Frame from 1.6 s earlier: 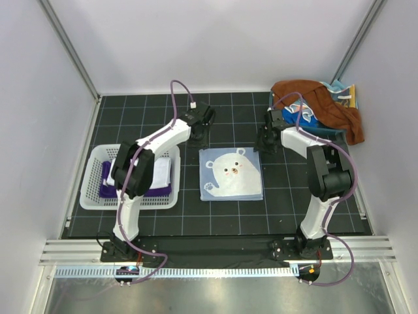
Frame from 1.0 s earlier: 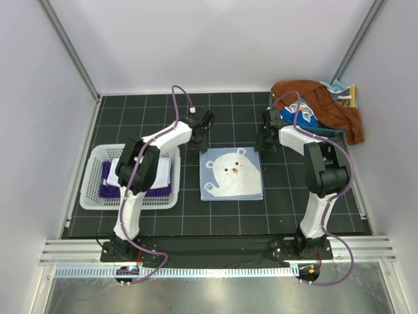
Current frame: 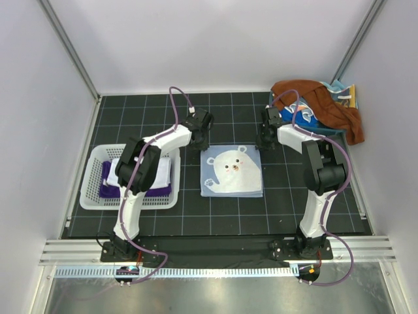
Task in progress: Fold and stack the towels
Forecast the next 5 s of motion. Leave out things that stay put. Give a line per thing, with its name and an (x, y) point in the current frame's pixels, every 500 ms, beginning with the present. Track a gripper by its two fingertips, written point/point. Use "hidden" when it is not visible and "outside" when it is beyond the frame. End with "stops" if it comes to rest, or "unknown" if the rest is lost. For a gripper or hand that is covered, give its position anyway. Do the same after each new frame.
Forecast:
robot's left gripper: (201, 149)/(204, 149) (203, 147)/(203, 147) (203, 145)/(203, 145) (202, 144)/(202, 144) (204, 152)/(204, 152) (202, 163)/(202, 163) (204, 169)/(204, 169) (201, 170)/(205, 170) (199, 174)/(203, 174) (200, 176)/(204, 176) (203, 176)/(203, 176)
robot's right gripper: (257, 148)/(258, 149) (257, 147)/(257, 147) (258, 142)/(258, 142) (261, 143)/(261, 144) (262, 149)/(263, 149) (264, 162)/(264, 162) (262, 169)/(265, 170) (259, 168)/(265, 170) (256, 172)/(262, 173) (257, 173)/(262, 174) (259, 174)/(260, 174)

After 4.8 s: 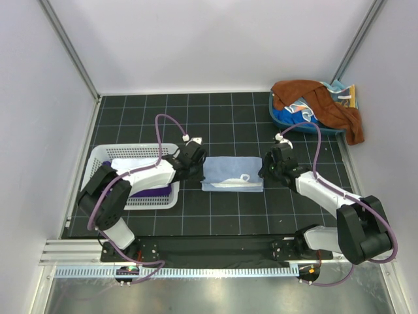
light blue bear towel: (233, 174) (232, 171) (231, 168) (231, 166) (231, 164) (231, 164) (231, 164) (232, 167) stops
robot's left gripper: (201, 177)/(203, 177) (207, 164)/(207, 164) (203, 138)/(203, 138) (201, 144)/(206, 143) (202, 146)/(207, 145) (205, 173)/(210, 173) (208, 178)/(212, 178) (211, 183)/(215, 183) (209, 176)/(214, 176) (204, 146)/(207, 146) (204, 148)/(208, 148)
robot's right gripper: (258, 173)/(261, 174) (258, 165)/(259, 165) (256, 144)/(256, 144) (256, 140)/(262, 142) (255, 148)/(260, 150) (254, 167)/(259, 168) (257, 178)/(261, 180) (259, 187)/(263, 189) (253, 167)/(258, 168) (243, 145)/(247, 146) (249, 148)/(252, 149)

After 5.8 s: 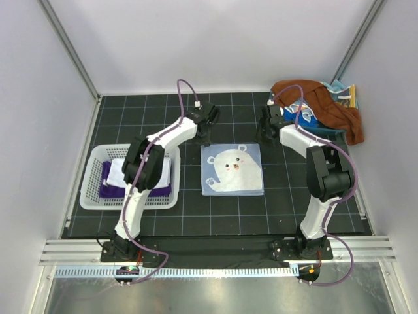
robot's left gripper: (199, 145)/(205, 145) (200, 143)/(206, 143) (199, 146)/(205, 147) (203, 146)/(205, 146) (205, 145)/(205, 145) (206, 139)/(206, 139) (204, 148)/(204, 148) (203, 152)/(203, 152) (208, 160)/(208, 160) (207, 164)/(207, 164) (207, 167)/(207, 167)
robot's right gripper: (254, 141)/(261, 143) (254, 144)/(260, 145) (254, 144)/(259, 145) (255, 145)/(257, 145) (256, 143)/(257, 143) (258, 134)/(259, 134) (260, 141)/(260, 141) (259, 150)/(259, 151) (260, 156)/(261, 156) (262, 159)/(262, 159) (260, 164)/(263, 164)

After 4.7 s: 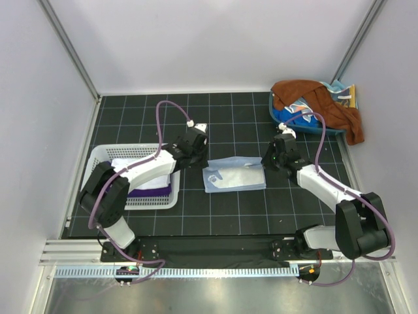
robot's left gripper: (207, 163)/(207, 163) (208, 169)/(208, 169) (208, 171)/(208, 171) (206, 174)/(206, 174) (205, 175)/(205, 175) (205, 174)/(205, 174) (205, 173)/(205, 173) (205, 172)/(205, 172) (206, 173)/(206, 173) (209, 182)/(209, 182) (206, 186)/(210, 187)
robot's right gripper: (262, 161)/(263, 161) (259, 164)/(264, 165) (259, 168)/(267, 171) (256, 169)/(266, 172) (255, 172)/(262, 175) (254, 169)/(262, 173) (255, 170)/(260, 173) (257, 166)/(258, 167) (259, 159)/(260, 159) (261, 171)/(262, 171) (259, 175)/(264, 177)

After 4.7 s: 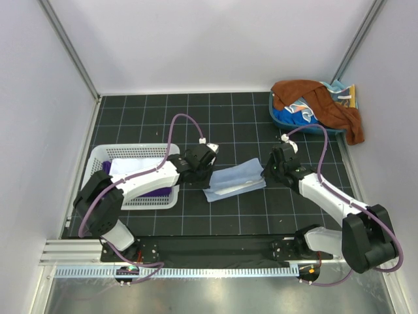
light blue bear towel: (234, 180) (234, 180) (235, 181) (235, 181) (235, 181) (236, 181) (239, 180) (242, 180) (243, 179) (227, 177) (201, 172)
robot's left gripper: (208, 185)/(208, 185) (205, 185)/(209, 186) (212, 189)/(213, 189) (211, 192)/(213, 192) (204, 178)/(214, 177) (198, 181)/(213, 179) (201, 185)/(216, 181) (212, 183)/(223, 179) (220, 181)/(220, 181) (205, 173)/(205, 173) (185, 163)/(185, 163)
robot's right gripper: (261, 174)/(262, 174) (260, 173)/(266, 176) (256, 175)/(261, 177) (262, 179)/(267, 180) (251, 166)/(258, 168) (241, 173)/(247, 174) (253, 172)/(258, 174) (255, 172)/(261, 174) (255, 173)/(261, 175) (255, 159)/(261, 162) (252, 161)/(258, 163)

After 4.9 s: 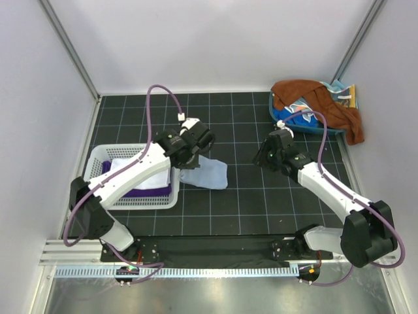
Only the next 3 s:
light blue bear towel: (203, 172) (181, 170) (159, 167) (146, 169) (139, 170) stops
robot's left gripper: (188, 164)/(188, 164) (150, 162)/(150, 162) (131, 164)/(131, 164) (119, 164)/(119, 163) (107, 154)/(122, 149) (160, 148)/(176, 147) (194, 165)/(210, 167)
robot's right gripper: (252, 161)/(258, 163) (250, 162)/(257, 164) (248, 164)/(254, 166) (248, 167)/(254, 168) (247, 167)/(254, 169) (248, 159)/(257, 160) (255, 150)/(273, 153)

